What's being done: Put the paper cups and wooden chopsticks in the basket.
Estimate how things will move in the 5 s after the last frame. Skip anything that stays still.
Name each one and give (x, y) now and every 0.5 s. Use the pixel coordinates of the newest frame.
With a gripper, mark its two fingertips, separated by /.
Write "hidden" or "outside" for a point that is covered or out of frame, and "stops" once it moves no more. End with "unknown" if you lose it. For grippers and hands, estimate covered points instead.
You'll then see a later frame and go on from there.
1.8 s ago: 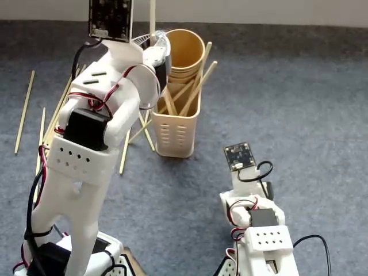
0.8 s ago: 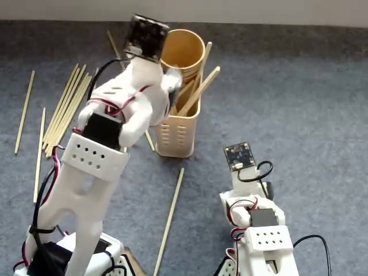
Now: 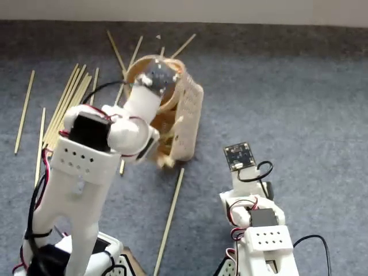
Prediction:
beige plastic basket: (168, 114) (173, 109) (178, 105) (180, 103) (184, 103) (190, 102) (195, 106) (202, 111) (214, 113) (203, 106) (202, 109)
stack of paper cups: (154, 86) (168, 73) (183, 59) (189, 56) (195, 55) (205, 55) (212, 58) (222, 62) (218, 65) (186, 60) (186, 65)
wooden chopstick: hidden hidden (161, 115) (162, 116) (163, 114) (167, 109) (168, 115) (172, 121) (171, 135) (170, 134) (170, 137)
left gripper: (148, 138)/(154, 141) (127, 110)/(133, 113) (105, 82)/(112, 84) (125, 84)/(132, 85) (151, 93)/(157, 95) (160, 97)/(165, 99) (167, 101)/(172, 103) (177, 107)/(182, 109) (205, 133)/(210, 136) (181, 127)/(187, 129) (177, 124)/(183, 127)
right gripper: (240, 193)/(248, 191) (240, 191)/(248, 190) (240, 190)/(248, 188) (222, 158)/(235, 156) (207, 129)/(223, 126) (212, 126)/(224, 123) (217, 129)/(228, 127) (224, 131)/(235, 129) (234, 137)/(244, 134) (235, 143)/(246, 140) (236, 146)/(246, 144)

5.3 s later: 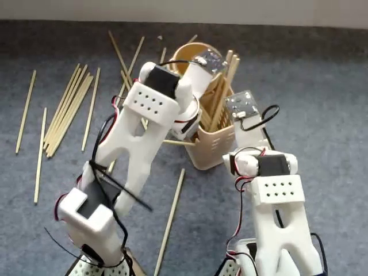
wooden chopstick: (170, 141) (170, 141) (170, 141) (170, 141) (170, 141) (167, 134) (146, 122) (96, 125) (87, 137) (122, 155) (122, 153)
left gripper: (184, 126)/(190, 130) (135, 117)/(143, 120) (78, 118)/(89, 121) (107, 132)/(118, 140) (139, 132)/(144, 147) (142, 134)/(144, 140) (121, 125)/(123, 130) (79, 133)/(82, 137) (81, 116)/(89, 119) (118, 83)/(135, 86) (42, 107)/(58, 111)
right gripper: (236, 148)/(246, 146) (235, 163)/(246, 161) (238, 176)/(250, 174) (236, 182)/(251, 181) stops

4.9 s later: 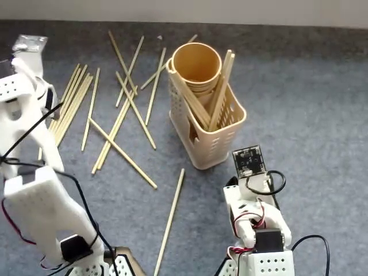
wooden chopstick: (122, 153) (122, 153) (122, 153) (122, 153) (122, 153) (122, 153) (122, 153) (122, 153) (122, 153) (111, 158) (103, 166)
wooden chopstick: (69, 116) (69, 116) (66, 115) (74, 107) (78, 37) (152, 17) (219, 60) (219, 63) (233, 70) (227, 98) (191, 138)
wooden chopstick: (67, 113) (67, 113) (65, 112) (73, 104) (79, 32) (158, 12) (233, 52) (236, 51) (252, 58) (236, 99) (239, 110)
wooden chopstick: (65, 105) (65, 105) (65, 105) (73, 100) (79, 28) (160, 9) (239, 45) (240, 46) (257, 53) (232, 91) (234, 113)
wooden chopstick: (71, 116) (71, 116) (68, 115) (75, 107) (78, 101) stops
left gripper: (39, 106)/(55, 109) (53, 111)/(70, 117) (59, 111)/(68, 116) (69, 103)/(76, 106) (70, 57)/(76, 59) (144, 36)/(151, 39) (193, 92)/(200, 97) (202, 94)/(209, 98) (218, 95)/(224, 99) (217, 90)/(233, 104) (200, 78)/(216, 91)

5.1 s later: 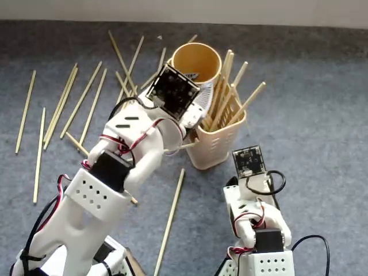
beige plastic basket: (206, 114) (206, 114) (206, 114) (205, 114) (188, 113) (178, 110) (194, 105) (210, 101) stops
stack of paper cups: (195, 71) (195, 71) (195, 71) (194, 72) (168, 73) (152, 73) (174, 67) (198, 58) stops
wooden chopstick: (183, 147) (183, 147) (183, 147) (182, 145) (161, 141) (148, 137) (167, 136) (170, 133) (168, 134) (167, 134) (164, 133)
wooden chopstick: (240, 110) (240, 110) (240, 110) (240, 111) (223, 112) (212, 111) (225, 102) stops
wooden chopstick: (236, 116) (236, 116) (236, 116) (236, 118) (192, 110) (165, 102) (207, 92) (233, 88) (232, 87) stops
left gripper: (197, 75)/(212, 87) (160, 112)/(174, 124) (148, 144)/(159, 161) (151, 144)/(154, 151) (130, 139)/(132, 146) (118, 134)/(120, 140) (143, 126)/(147, 133) (135, 118)/(144, 130) (131, 123)/(139, 136) (128, 128)/(135, 143) (137, 132)/(139, 137)

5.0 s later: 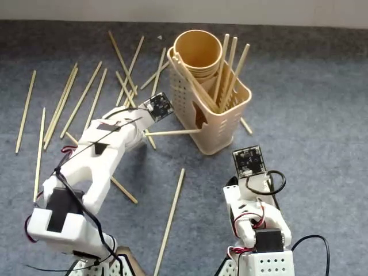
wooden chopstick: (164, 133) (120, 118) (112, 105) (189, 69) (227, 37) (228, 56) (229, 74) stops
wooden chopstick: (40, 155) (40, 155) (40, 155) (40, 155) (40, 155) (40, 155) (40, 155) (42, 124) (44, 85) (120, 55) (223, 42)
wooden chopstick: (115, 128) (109, 128) stops
left gripper: (137, 132)/(139, 137) (110, 125)/(114, 129) (104, 116)/(109, 119) (187, 69)/(193, 72) (222, 53)/(228, 55) (135, 92)/(144, 94) (47, 130)/(60, 132) (34, 119)/(45, 121) (38, 96)/(46, 97) (115, 68)/(120, 70) (216, 45)/(223, 48)

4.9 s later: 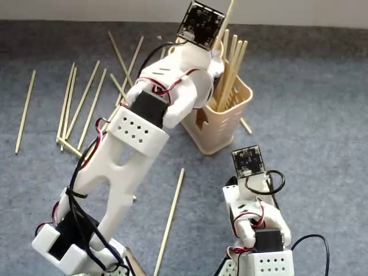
wooden chopstick: (220, 37) (235, 62) (235, 77) (235, 79) (235, 79) (235, 79) (235, 79) (235, 79) (235, 79) (233, 79) (232, 79)
wooden chopstick: (103, 129) (103, 129) (103, 129) (103, 129) (103, 118) (103, 90) (103, 63) (140, 28) (221, 18) (245, 30) (232, 57)
wooden chopstick: (108, 129) (108, 129) (108, 129) (108, 129) (107, 118) (107, 90) (107, 62) (143, 27) (224, 18) (252, 31) (246, 58)
wooden chopstick: (134, 110) (134, 110) (134, 110) (134, 110) (134, 109) (136, 106) (137, 102) (137, 108) stops
left gripper: (214, 44)/(220, 46) (226, 50)/(239, 56) (175, 59)/(190, 64) (95, 83)/(110, 87) (99, 107)/(112, 114) (98, 89)/(108, 95) (97, 71)/(104, 75) (136, 38)/(142, 41) (222, 14)/(230, 18) (251, 6)/(262, 10) (242, 8)/(256, 11)

